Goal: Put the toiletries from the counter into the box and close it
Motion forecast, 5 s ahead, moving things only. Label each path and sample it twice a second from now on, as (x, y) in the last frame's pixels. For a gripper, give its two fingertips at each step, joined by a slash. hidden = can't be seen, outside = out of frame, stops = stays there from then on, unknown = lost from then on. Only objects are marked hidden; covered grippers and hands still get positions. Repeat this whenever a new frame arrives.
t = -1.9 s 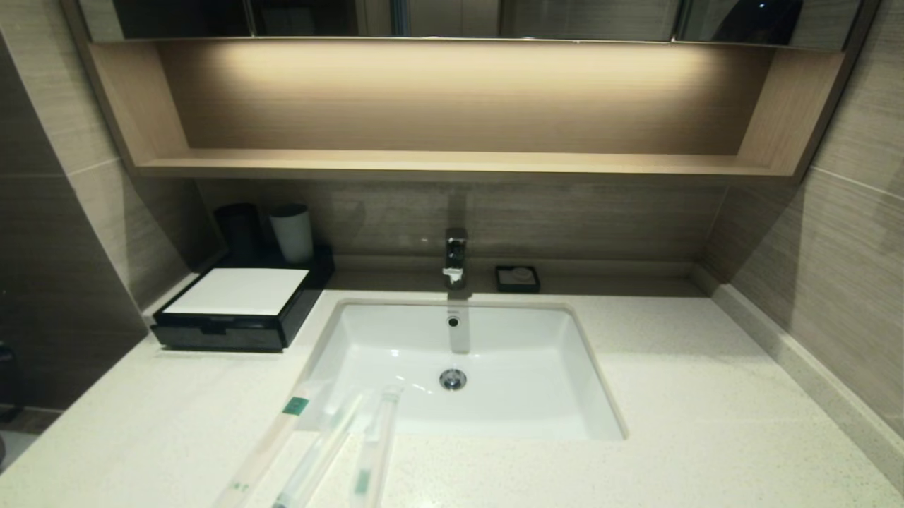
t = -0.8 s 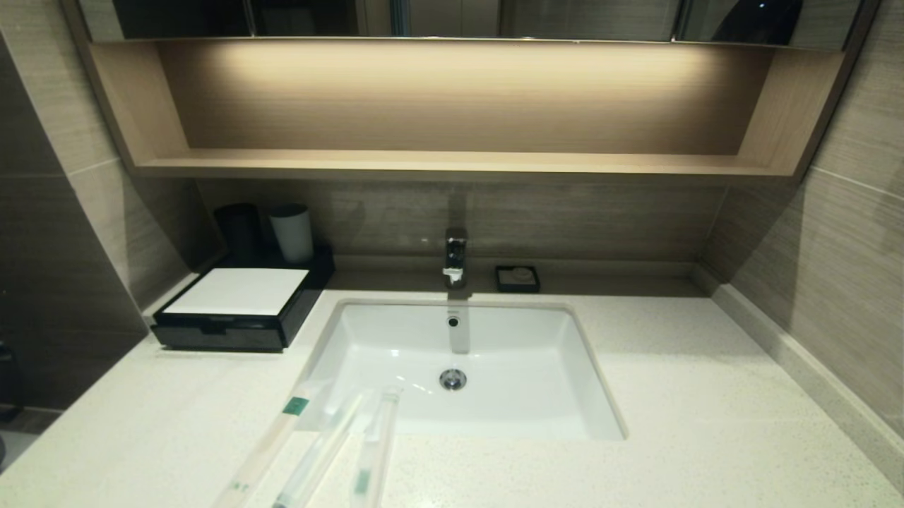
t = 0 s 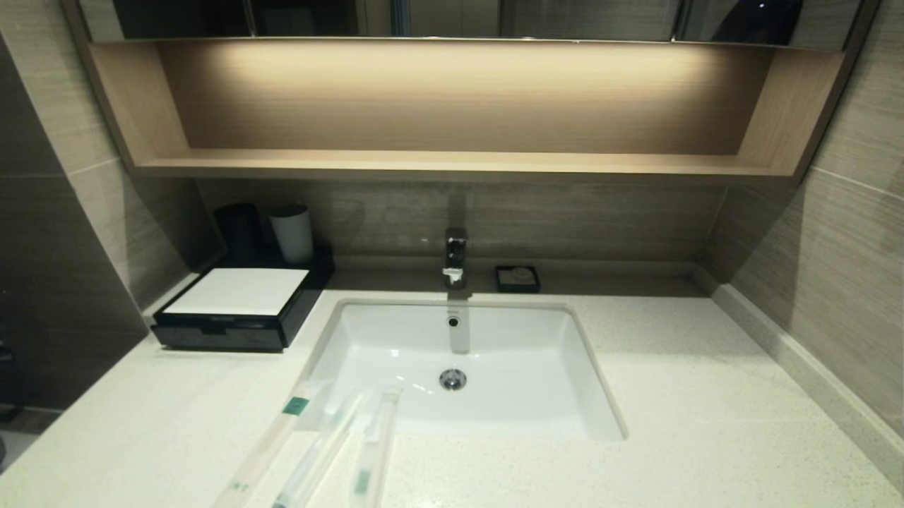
robot's left gripper: outside outside outside (96, 331)/(99, 331) (156, 312)/(159, 312) (172, 325)/(174, 325) (187, 330)/(189, 330) (197, 332)/(199, 332) (201, 333)/(202, 333) (205, 335)/(206, 335) (206, 329)/(208, 329)

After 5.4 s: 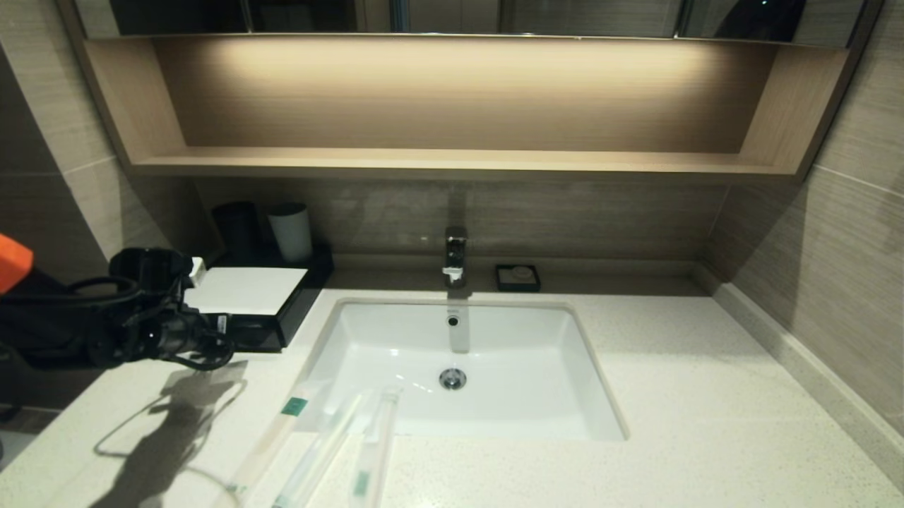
black box drawer: (234, 313) (234, 313) (234, 313) (234, 313) (234, 313) (233, 315) (227, 323) (221, 331) (214, 339) (207, 347) (200, 356)
robot's left gripper: (208, 332)/(209, 332) (211, 329)/(213, 329) (214, 327)/(215, 327) (216, 329)/(218, 329) (219, 327)/(220, 327) (218, 332)/(220, 332) (212, 342)/(214, 342) (205, 353)/(207, 353) (198, 363)/(199, 363) (190, 376)/(192, 376) (184, 388)/(186, 388)

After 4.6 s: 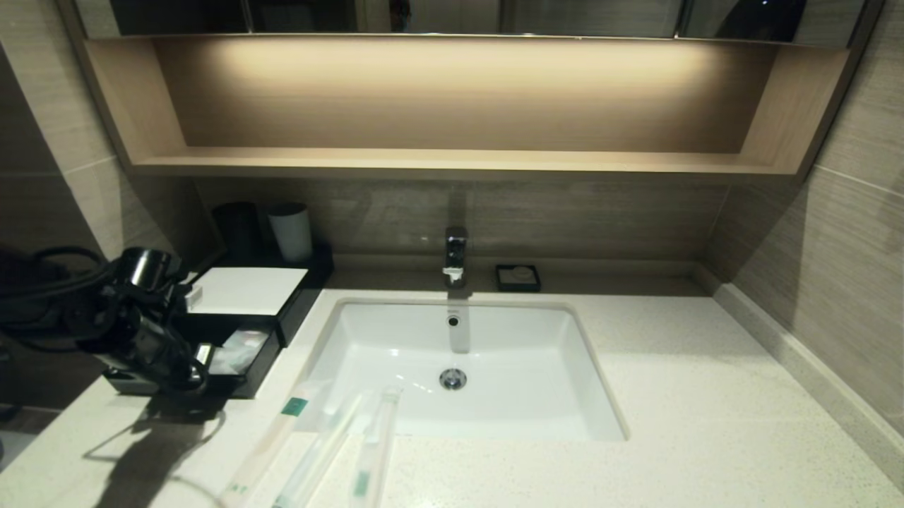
robot's left gripper: (189, 380)/(191, 380) (183, 390)/(185, 390) (175, 392)/(176, 392) (165, 362)/(167, 362) (177, 332)/(179, 333) (213, 318)/(215, 318) (232, 336)/(234, 337) (245, 387)/(247, 388) (243, 457)/(245, 458) outside outside

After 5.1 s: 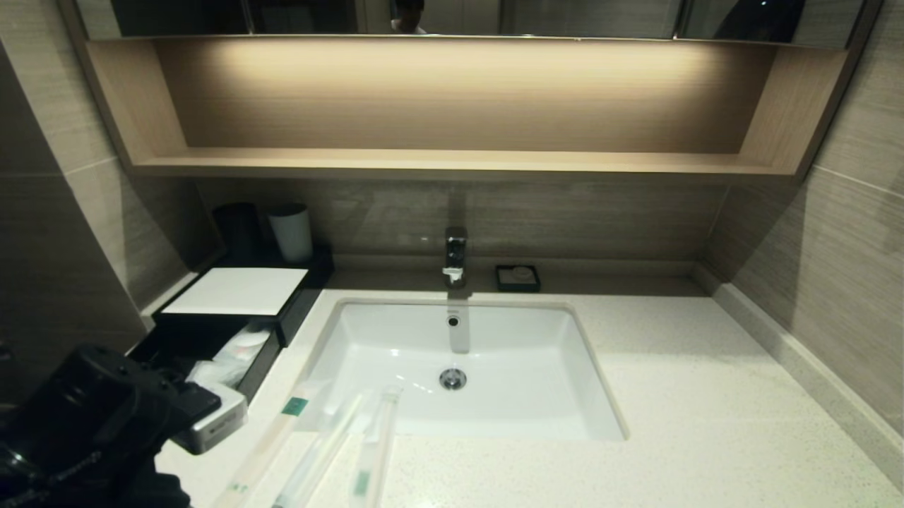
robot's left gripper: outside outside outside outside (235, 474)/outside (269, 452)/(351, 487) (290, 456)/(373, 483) (291, 468)/(379, 489) (294, 470)/(385, 483) (304, 470)/(394, 481) (318, 470)/(406, 480)

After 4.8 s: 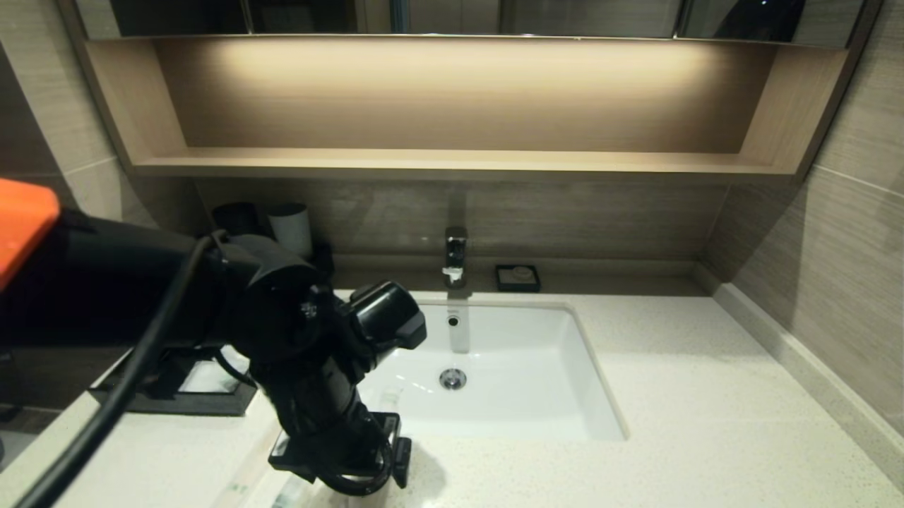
robot's left gripper: (312, 470)/(401, 480) (329, 470)/(417, 475) (334, 474)/(420, 481) (338, 479)/(424, 485) (339, 479)/(424, 484) (338, 479)/(422, 484) (339, 480)/(423, 486) (342, 480)/(424, 485) (341, 482)/(424, 488) (362, 482)/(396, 485) (376, 483)/(383, 484)

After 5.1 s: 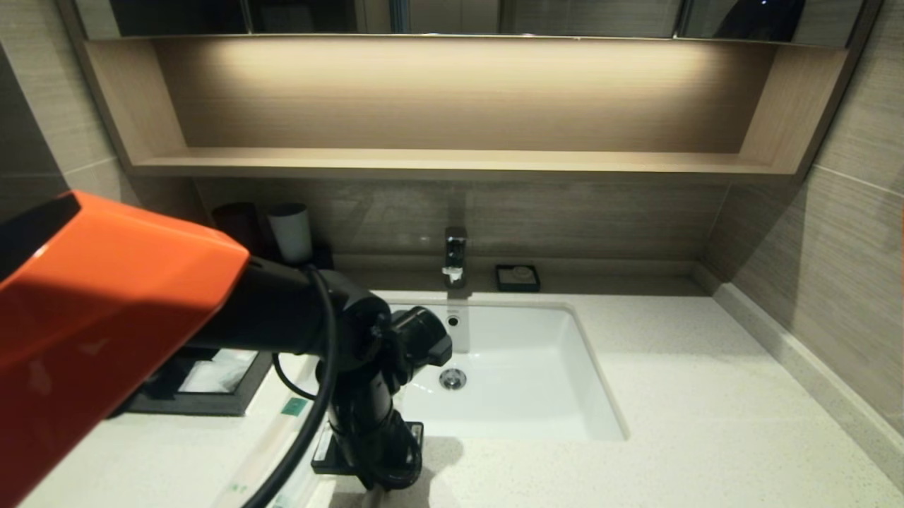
translucent toiletry packet with green label: (383, 452) (382, 425) (349, 385) (279, 365) (208, 344) (151, 341) (123, 351) (107, 365) (103, 367) (97, 374) (98, 378)
robot's left gripper: (376, 482)/(383, 483) (379, 459)/(386, 459) (344, 410)/(352, 410) (288, 383)/(295, 383) (197, 368)/(205, 368) (133, 371)/(141, 371) (102, 379)/(109, 380) (84, 392)/(91, 393) (75, 390)/(82, 391) (63, 399)/(70, 400) (72, 402)/(78, 403)

